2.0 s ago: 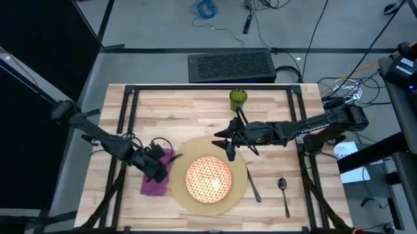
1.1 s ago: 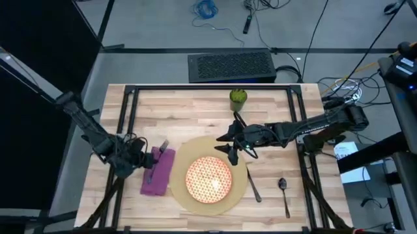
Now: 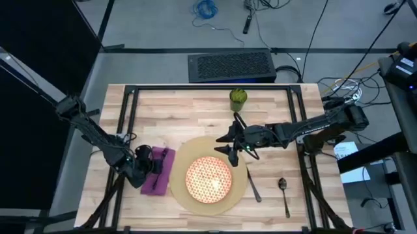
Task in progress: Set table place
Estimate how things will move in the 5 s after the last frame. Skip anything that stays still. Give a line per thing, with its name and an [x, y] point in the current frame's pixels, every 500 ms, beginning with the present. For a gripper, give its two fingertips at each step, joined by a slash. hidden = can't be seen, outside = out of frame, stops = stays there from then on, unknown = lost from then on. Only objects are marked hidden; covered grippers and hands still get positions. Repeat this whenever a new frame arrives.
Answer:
left gripper: [160, 167]/[160, 170] [160, 168]/[158, 170] [159, 169]/[157, 172] [159, 161]/[154, 165] [159, 144]/[157, 148] [160, 133]/[161, 138] [162, 132]/[163, 137] stops
right gripper: [216, 140]/[214, 148] [216, 142]/[214, 150] [216, 142]/[214, 150] [216, 142]/[214, 150] [233, 137]/[230, 145] [247, 144]/[242, 150] [252, 160]/[245, 165] [256, 176]/[247, 180] [256, 181]/[248, 184] stops

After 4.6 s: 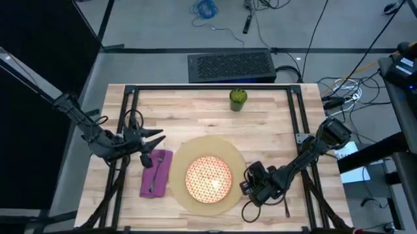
right gripper: [255, 181]/[249, 183] [254, 180]/[249, 182] [253, 178]/[249, 180] [252, 177]/[250, 178] [253, 177]/[251, 178] [254, 177]/[251, 178] [254, 177]/[251, 178] [254, 179]/[251, 180] [254, 180]/[250, 181] [258, 182]/[254, 184] [271, 187]/[264, 189]

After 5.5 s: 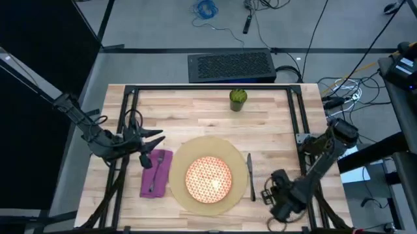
right gripper: [283, 191]/[274, 194] [287, 195]/[279, 198] [288, 198]/[280, 200] [287, 198]/[283, 200] [286, 198]/[283, 200] [281, 192]/[278, 193] [265, 174]/[262, 175] stops

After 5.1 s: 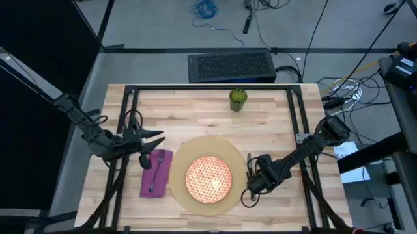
green cup: [238, 99] [238, 99] [238, 99] [238, 99] [238, 99] [239, 101] [239, 102] [242, 123] [246, 131] [247, 134] [247, 135]
right gripper: [268, 174]/[262, 175] [262, 162]/[254, 165] [255, 143]/[250, 146] [247, 122]/[247, 126] [239, 101]/[243, 105] [239, 98]/[243, 102] [241, 98]/[245, 102] [244, 119]/[248, 123] [246, 127]/[251, 131] [247, 130]/[252, 134] [247, 132]/[252, 135]

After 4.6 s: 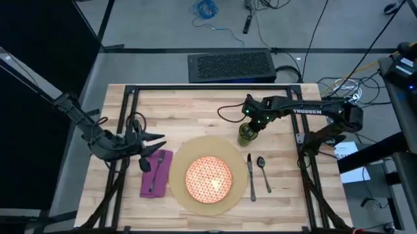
left gripper: [166, 135]/[167, 141] [166, 135]/[167, 141] [166, 135]/[167, 141] [166, 135]/[167, 141] [161, 137]/[162, 143] [157, 143]/[157, 150] [163, 142]/[163, 148] [174, 128]/[174, 134] [175, 128]/[175, 133] [173, 133]/[173, 138] [173, 139]/[173, 144]
right gripper: [248, 131]/[252, 134] [247, 132]/[251, 135] [247, 132]/[251, 135] [243, 131]/[251, 136] [249, 131]/[258, 138] [258, 136]/[264, 145] [261, 142]/[261, 151] [258, 146]/[259, 154] [256, 158]/[260, 166] stops

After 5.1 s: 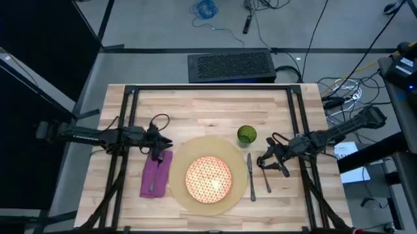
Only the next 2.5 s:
left gripper: [173, 140]/[173, 145] [173, 134]/[174, 138] [173, 125]/[174, 131] [166, 122]/[167, 127] [161, 120]/[162, 125] [160, 120]/[161, 125]
right gripper: [258, 161]/[261, 168] [258, 161]/[261, 168] [258, 161]/[261, 168] [261, 158]/[265, 166] [263, 155]/[268, 164] [265, 154]/[269, 162]

